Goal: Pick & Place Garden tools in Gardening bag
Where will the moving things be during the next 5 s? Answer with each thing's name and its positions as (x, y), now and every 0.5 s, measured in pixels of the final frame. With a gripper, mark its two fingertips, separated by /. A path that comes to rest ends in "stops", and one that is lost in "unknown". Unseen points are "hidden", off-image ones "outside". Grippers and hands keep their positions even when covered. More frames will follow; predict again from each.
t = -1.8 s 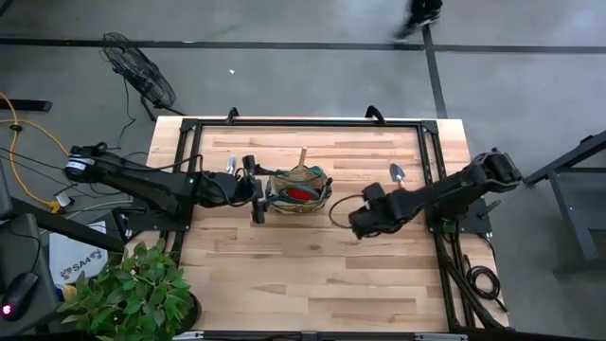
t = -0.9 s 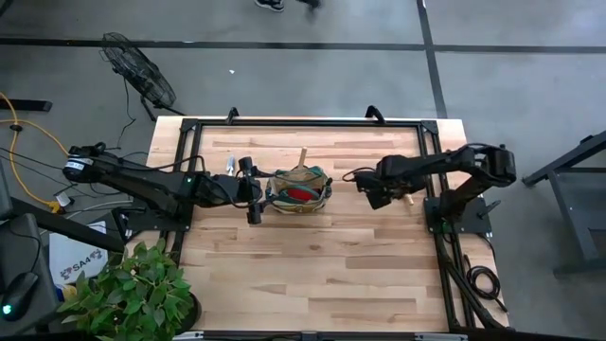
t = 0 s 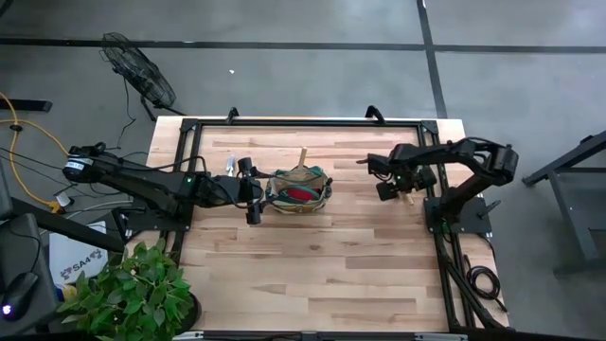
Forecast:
wide trowel with wooden handle: (402, 184) (402, 184) (401, 184) (400, 183) hidden (396, 179) (381, 179) (356, 191) (334, 201) (320, 207) (319, 207)
robot's left gripper: (274, 177)/(277, 197) (274, 177)/(277, 197) (273, 178)/(276, 197) (273, 178)/(276, 198) (273, 178)/(276, 198) (273, 178)/(276, 197) (273, 178)/(276, 197) (277, 180)/(279, 201) (282, 185)/(283, 206) (285, 187)/(285, 208) (289, 185)/(287, 208)
robot's right gripper: (402, 196)/(418, 190) (401, 198)/(414, 193) (399, 201)/(408, 197) (396, 202)/(404, 199) (399, 200)/(402, 198) (410, 195)/(412, 193) (392, 190)/(394, 187) (357, 205)/(359, 202) (324, 216)/(325, 211) (320, 203)/(320, 200) (321, 197)/(320, 195)

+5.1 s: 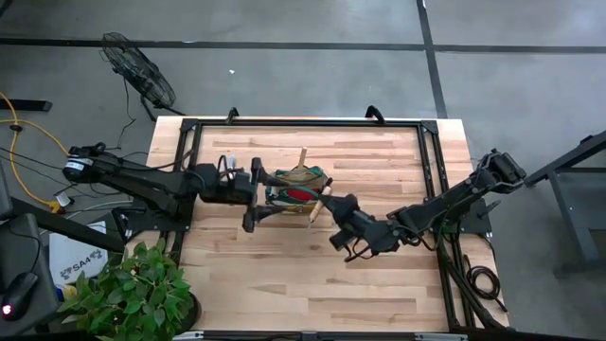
wide trowel with wooden handle: (318, 207) (308, 211) (302, 210) (299, 208) (296, 207) (295, 207) (296, 205) (291, 201) (275, 199) stops
robot's left gripper: (289, 185)/(287, 207) (295, 182)/(292, 197) (296, 186)/(293, 198) (302, 191)/(299, 202) (308, 196)/(306, 206) (305, 206)/(304, 209) (305, 205)/(304, 208) (299, 198)/(300, 201) (280, 189)/(283, 192) stops
robot's right gripper: (320, 198)/(319, 196) (308, 203)/(307, 202) (303, 196)/(302, 196) (300, 191)/(298, 191) (298, 188)/(296, 188) (300, 187)/(298, 187) (300, 192)/(298, 188) (319, 176)/(326, 166) (328, 169)/(341, 160) stops

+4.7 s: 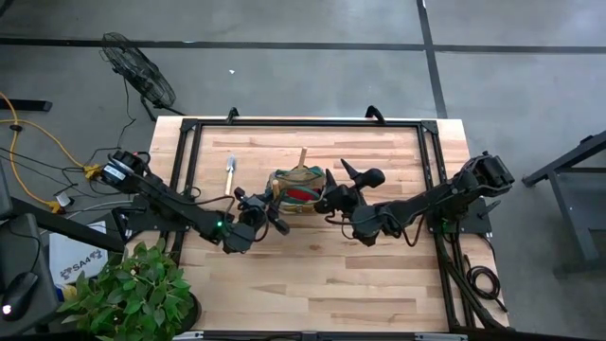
robot's left gripper: (280, 187)/(283, 190) (283, 187)/(287, 189) (284, 184)/(287, 186) (286, 184)/(289, 187) (283, 181)/(287, 183) (282, 180)/(289, 184) (279, 177)/(287, 182) (278, 176)/(286, 181) (276, 173)/(287, 183) (277, 179)/(291, 192) (270, 180)/(285, 192)

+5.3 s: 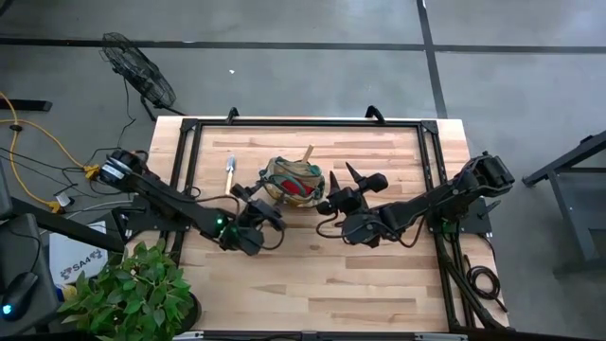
robot's left gripper: (269, 179)/(284, 191) (251, 167)/(265, 180) (225, 166)/(241, 175) (219, 175)/(234, 182) (219, 182)/(233, 188) (223, 185)/(232, 188) (225, 186)/(232, 189) (225, 187)/(231, 189) (226, 188)/(229, 189) (221, 182)/(224, 184) (219, 168)/(222, 170)
robot's right gripper: (332, 171)/(346, 163) (333, 175)/(347, 167) (333, 175)/(347, 167) (333, 175)/(347, 167) (333, 175)/(347, 167) (333, 175)/(347, 167) (333, 175)/(346, 167) (333, 175)/(346, 167) (333, 175)/(346, 167) (327, 180)/(339, 171) (309, 194)/(318, 180)

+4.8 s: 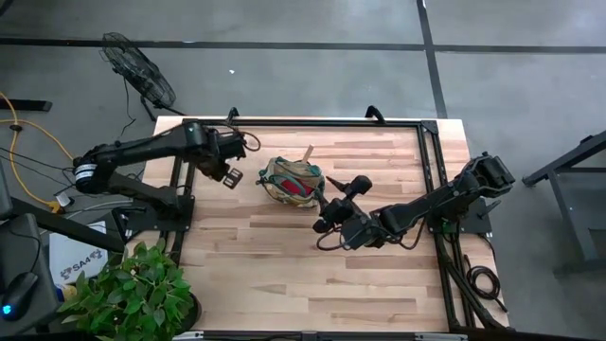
narrow trowel with wooden handle: hidden (256, 151) (284, 157) (301, 163) (308, 174) (313, 178) (315, 179) (316, 180) (318, 181) (314, 180) (322, 183)
robot's left gripper: (215, 171)/(218, 173) (228, 165)/(231, 167) (265, 172)/(267, 174) (284, 181)/(285, 183) (288, 184)/(289, 186) (293, 192)/(294, 194) (293, 192)/(294, 194) (294, 191)/(295, 193) (295, 187)/(296, 192) (288, 183)/(289, 190) (269, 167)/(269, 176)
robot's right gripper: (317, 189)/(327, 177) (299, 202)/(304, 188) (289, 195)/(291, 188) (293, 183)/(295, 177) (293, 192)/(294, 188) (294, 185)/(295, 181) (296, 182)/(296, 180) (297, 181)/(297, 179) (299, 182)/(299, 180) (300, 179)/(300, 178) (310, 167)/(313, 164)

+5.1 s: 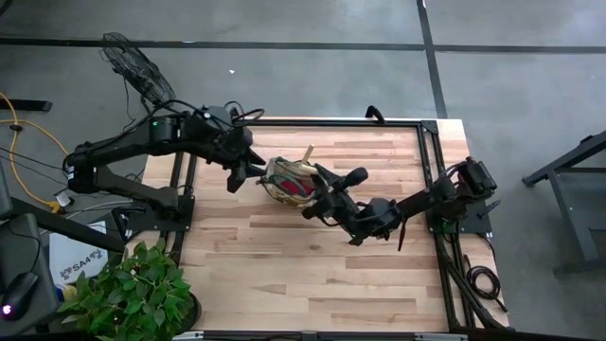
narrow trowel with wooden handle: (325, 184) (313, 194) (302, 205) (291, 216) (285, 206) (284, 194) (283, 193) (286, 190) (290, 191) (294, 191) (295, 194)
robot's left gripper: (266, 164)/(266, 173) (262, 174)/(262, 184) (258, 185)/(257, 196) (252, 193)/(251, 203) (248, 206)/(243, 217) stops
robot's right gripper: (311, 168)/(314, 166) (305, 202)/(308, 198) (296, 215)/(299, 211) (284, 211)/(287, 207) (279, 194)/(282, 191) (278, 187)/(280, 184) (276, 186)/(279, 184) (282, 183)/(285, 180) (283, 184)/(288, 180) (286, 183)/(292, 178) (288, 187)/(294, 183)

